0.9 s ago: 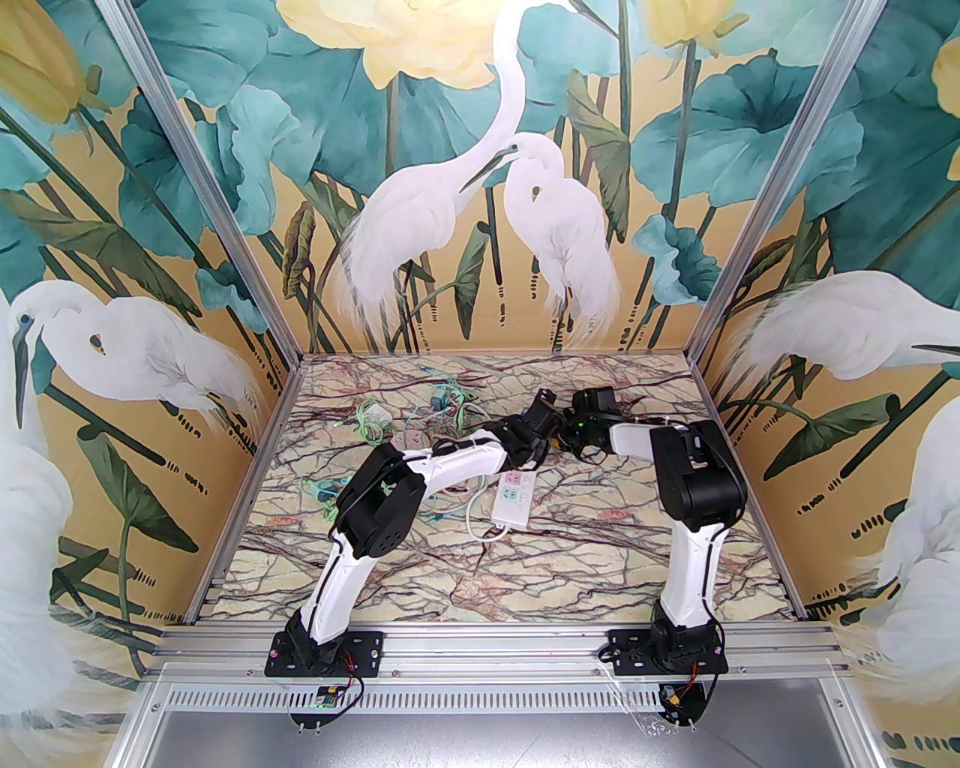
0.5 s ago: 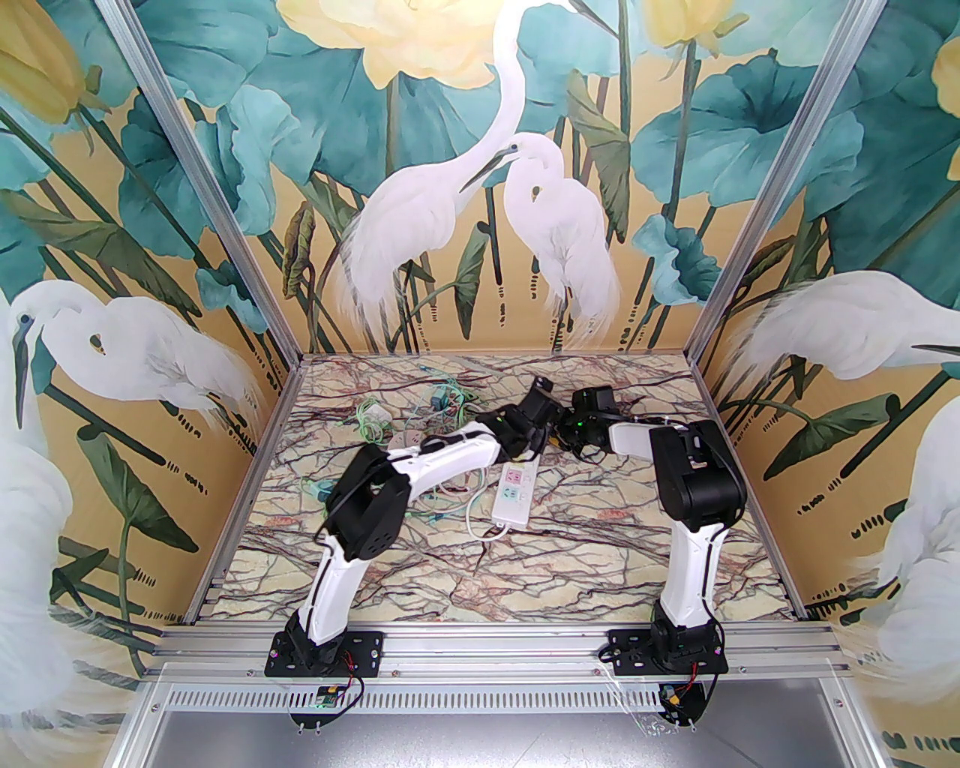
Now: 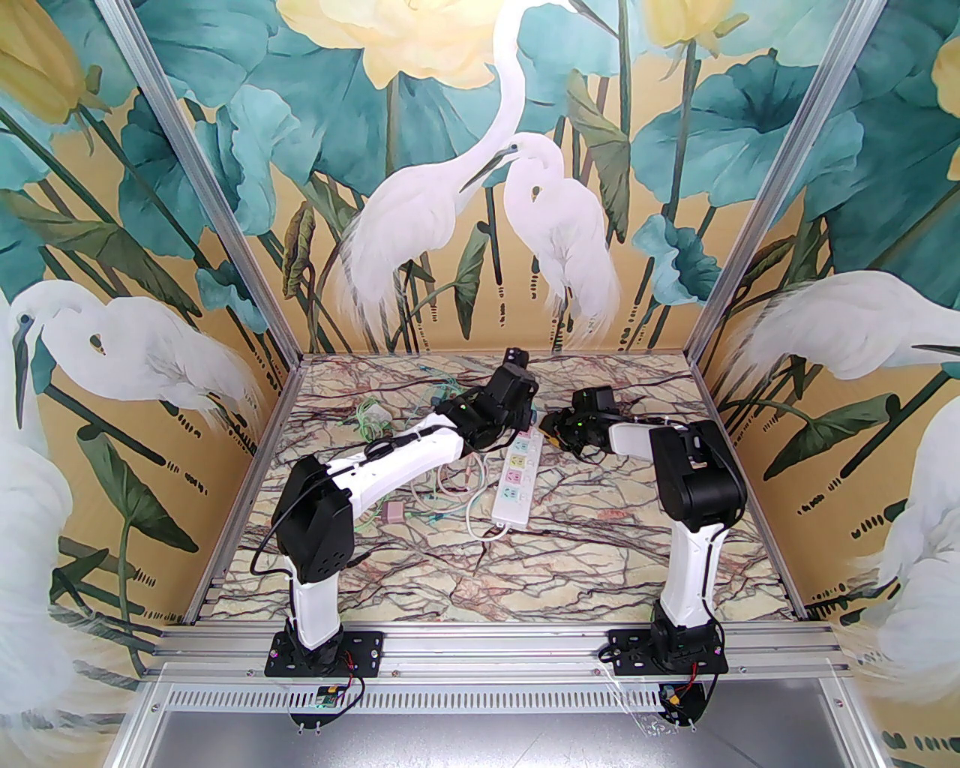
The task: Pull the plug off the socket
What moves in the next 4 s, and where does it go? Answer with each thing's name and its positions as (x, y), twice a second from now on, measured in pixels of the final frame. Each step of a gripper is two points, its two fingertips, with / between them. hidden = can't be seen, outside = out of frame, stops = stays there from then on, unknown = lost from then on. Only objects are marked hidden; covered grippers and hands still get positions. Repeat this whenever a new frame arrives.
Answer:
teal plug adapter: (530, 411) (530, 411) hidden hidden (552, 405) stops
left gripper: (514, 418)/(528, 426) (471, 437)/(489, 446) (439, 449)/(461, 456) (421, 453)/(444, 461) (396, 456)/(423, 462) (330, 450)/(372, 441) (307, 455)/(356, 448) (309, 447)/(360, 444) (310, 447)/(362, 444)
right gripper: (550, 441)/(543, 423) (542, 434)/(538, 418) (523, 420)/(528, 407) (545, 409)/(551, 398) (554, 414)/(559, 398) (606, 425)/(661, 433) (622, 440)/(682, 448) stops

